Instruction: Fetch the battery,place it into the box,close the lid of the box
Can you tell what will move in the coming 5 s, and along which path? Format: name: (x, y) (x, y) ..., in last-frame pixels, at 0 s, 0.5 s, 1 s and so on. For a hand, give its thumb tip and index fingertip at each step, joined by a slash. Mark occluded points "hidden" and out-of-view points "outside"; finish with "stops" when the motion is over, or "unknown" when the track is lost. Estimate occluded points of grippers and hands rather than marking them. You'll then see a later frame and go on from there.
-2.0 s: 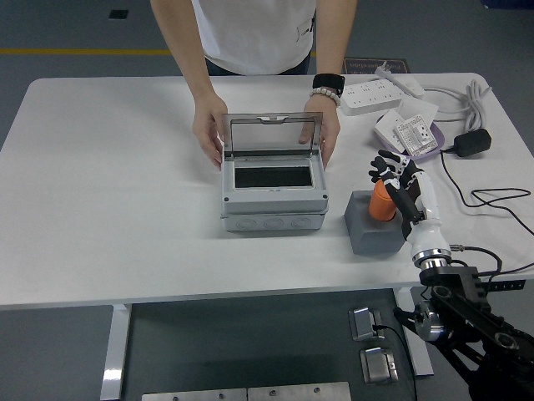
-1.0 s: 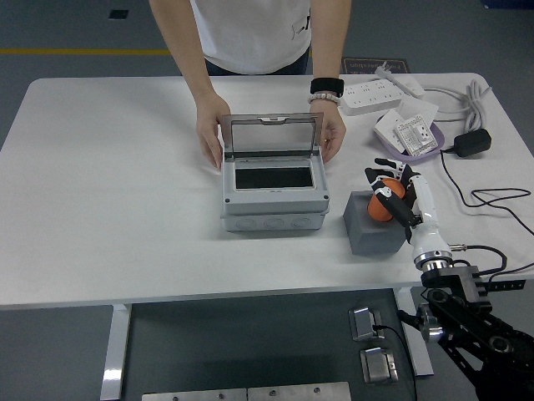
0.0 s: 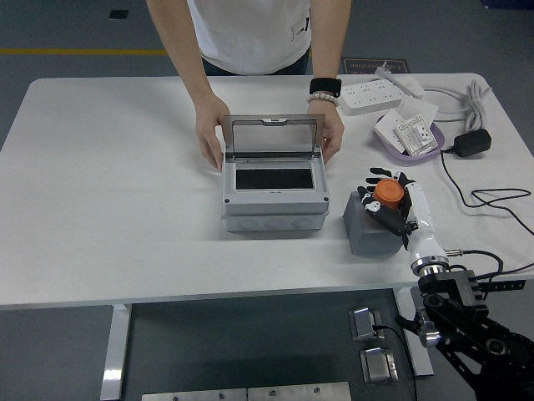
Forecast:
orange cylindrical battery: (385, 200) (388, 204) (386, 205) (387, 201) (389, 182) (376, 165) (335, 158) (299, 158) (289, 157) (287, 159) (286, 161)
gray plastic box: (275, 190) (275, 190) (275, 189) (275, 189) (275, 189) (275, 189) (283, 189) stops
five-fingered robot hand: (360, 187)/(370, 170) (371, 192)/(370, 181) (369, 193)/(369, 181) (369, 185)/(369, 172) (367, 164)/(367, 153) (349, 157)/(347, 147) (311, 157)/(307, 147) (276, 163)/(271, 151) (267, 162)/(262, 151) (264, 164)/(259, 152) (262, 167)/(257, 150)
human hand on the left: (229, 145)/(221, 169) (236, 140)/(222, 170) (237, 138)/(223, 167) (224, 133)/(211, 157) (179, 96)/(167, 104) (197, 49)/(191, 49) (195, 33)/(191, 32) (181, 37)/(175, 34) (179, 43)/(173, 39) (186, 50)/(180, 46) (195, 49)/(189, 45)
human hand on the right: (315, 144)/(322, 163) (310, 141)/(323, 164) (305, 143)/(322, 163) (299, 134)/(315, 146) (259, 120)/(266, 143) (248, 117)/(250, 146) (253, 116)/(258, 147) (256, 116)/(261, 146) (253, 116)/(261, 145) (256, 115)/(265, 145) (266, 115)/(276, 142)

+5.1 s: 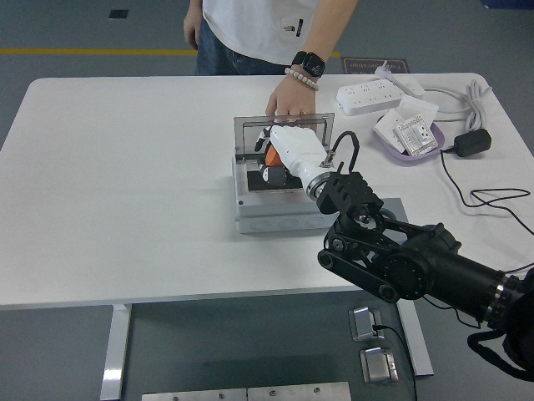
orange cylindrical battery: (285, 161) (272, 180) stops
transparent hinged box lid: (284, 136) (284, 136) (284, 136) (284, 136) (283, 137) (283, 140) (283, 147) (285, 160) (287, 176) stops
five-fingered robot hand: (261, 167)/(256, 150) (241, 165)/(253, 148) (245, 134)/(258, 120) (260, 104)/(270, 87) (274, 106)/(283, 89) (272, 126)/(286, 117) (273, 140)/(288, 129) (282, 150)/(297, 140) (300, 141)/(315, 133) (360, 105)/(369, 100) (435, 83)/(430, 80)
human hand on the right: (269, 115)/(278, 142) (270, 115)/(278, 145) (268, 117)/(275, 146) (268, 117)/(273, 148) (268, 118)/(273, 148) (269, 122)/(273, 148) (270, 127)/(273, 148) (269, 127)/(273, 148) (268, 128)/(273, 149) (267, 132)/(276, 150) (271, 136)/(280, 159)

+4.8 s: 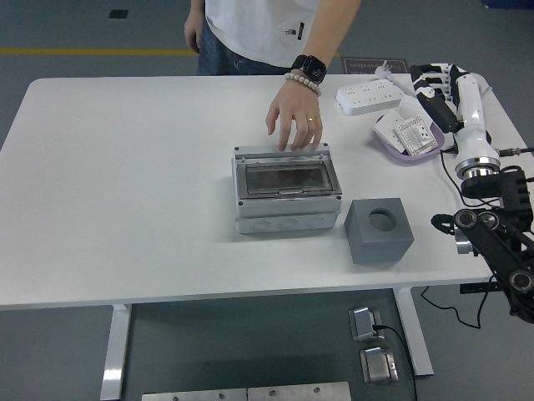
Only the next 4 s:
five-fingered robot hand: (413, 72)/(413, 68) (467, 99)/(455, 99) (484, 104)/(462, 107) (496, 106)/(467, 110) (496, 99)/(466, 104) (491, 98)/(461, 104) (499, 92)/(469, 97) (503, 88)/(473, 93) (507, 89)/(477, 94)
human hand on the left: (199, 53)/(191, 48) (198, 52)/(190, 47) (197, 48)/(191, 44) (197, 46)/(190, 42) (196, 50)/(189, 45) (194, 53)/(187, 48) (149, 42)/(140, 45) (173, 111)/(172, 133) (249, 157)/(234, 195)
human hand on the right: (270, 134)/(281, 150) (272, 140)/(277, 173) (278, 141)/(273, 189) (281, 142)/(272, 197) (281, 143)/(280, 200) (281, 143)/(278, 197) (279, 141)/(278, 196) (303, 154)/(347, 175) (318, 157)/(338, 179)

